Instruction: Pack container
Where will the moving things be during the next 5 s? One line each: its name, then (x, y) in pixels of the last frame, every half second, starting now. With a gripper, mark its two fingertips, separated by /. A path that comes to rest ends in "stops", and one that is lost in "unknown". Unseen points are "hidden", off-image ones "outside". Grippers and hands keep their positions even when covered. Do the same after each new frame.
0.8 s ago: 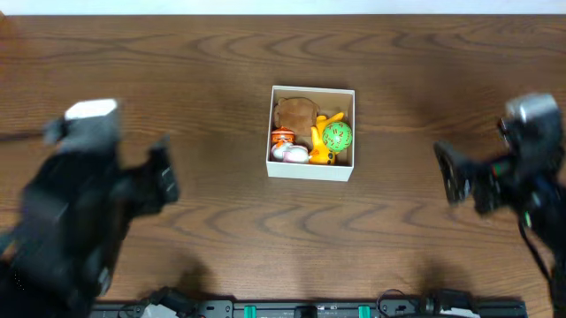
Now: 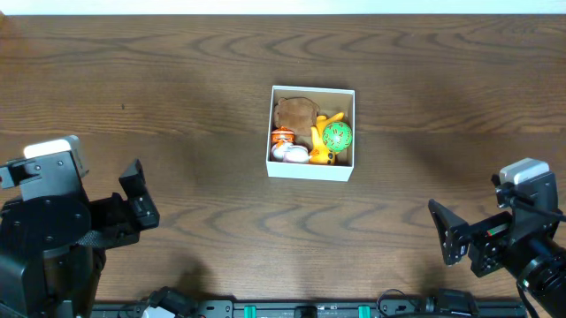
robot's left gripper: (63, 179)/(137, 166) (63, 179)/(137, 166) (62, 179)/(137, 166) (61, 179)/(136, 165) (61, 179)/(136, 165) (61, 179)/(136, 165) (50, 181)/(125, 162) (62, 195)/(110, 159) (112, 182)/(163, 168) (131, 192)/(179, 183) (136, 193)/(183, 185)
robot's right gripper: (431, 203)/(490, 181) (440, 197)/(504, 177) (414, 207)/(467, 186) (389, 220)/(431, 200) (385, 220)/(426, 200) stops

